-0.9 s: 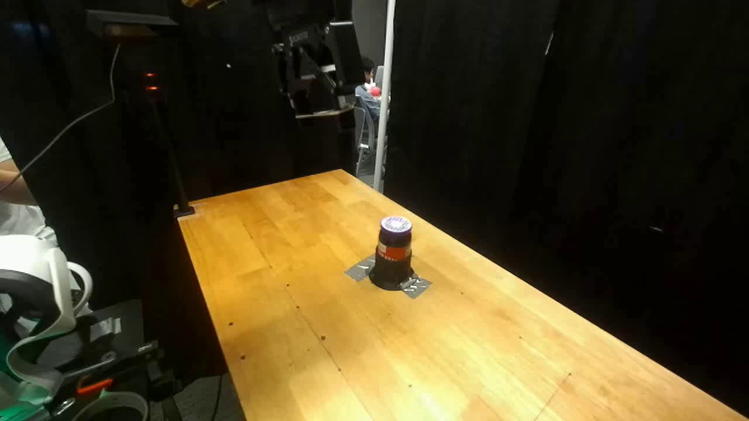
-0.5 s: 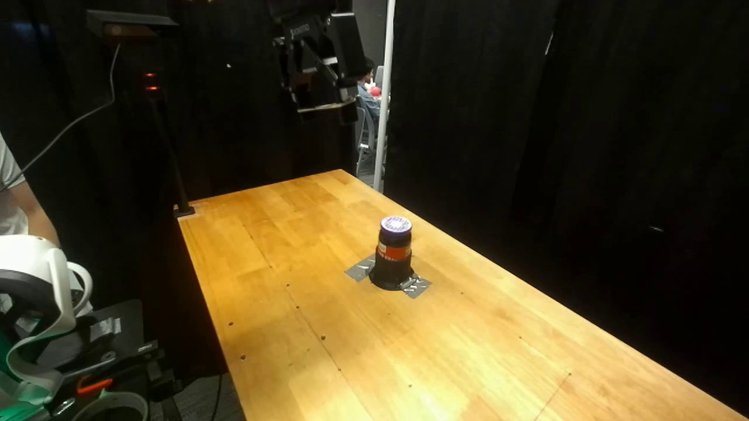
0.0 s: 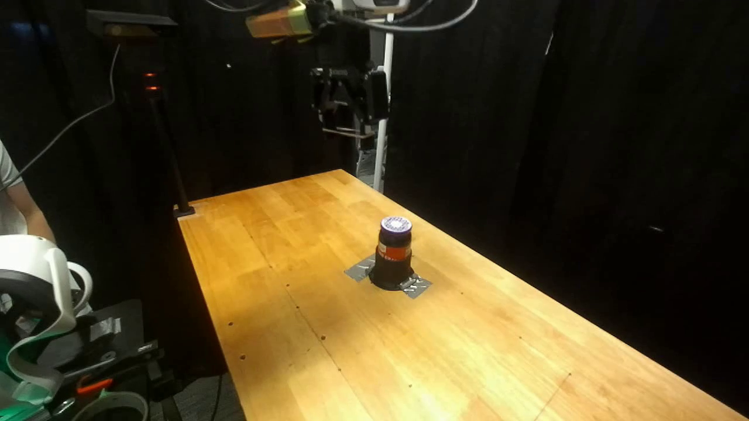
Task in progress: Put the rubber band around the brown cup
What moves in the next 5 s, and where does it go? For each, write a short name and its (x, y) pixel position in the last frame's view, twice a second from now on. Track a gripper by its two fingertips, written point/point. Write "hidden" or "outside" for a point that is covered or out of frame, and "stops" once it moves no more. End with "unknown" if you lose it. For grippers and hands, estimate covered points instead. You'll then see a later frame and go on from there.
rubber band: (348, 132) (403, 180) (420, 211) (414, 227) (405, 231) (396, 234) (390, 244) stops
gripper: (368, 148)/(333, 138) (420, 196)/(388, 180) (429, 230)/(402, 209) (423, 245)/(397, 223) (417, 248)/(392, 226) (404, 250)/(379, 227) (393, 262)/(371, 239) (383, 257)/(374, 248) (383, 255)/(382, 254) (380, 250)/(380, 250) (384, 225)/(384, 225)

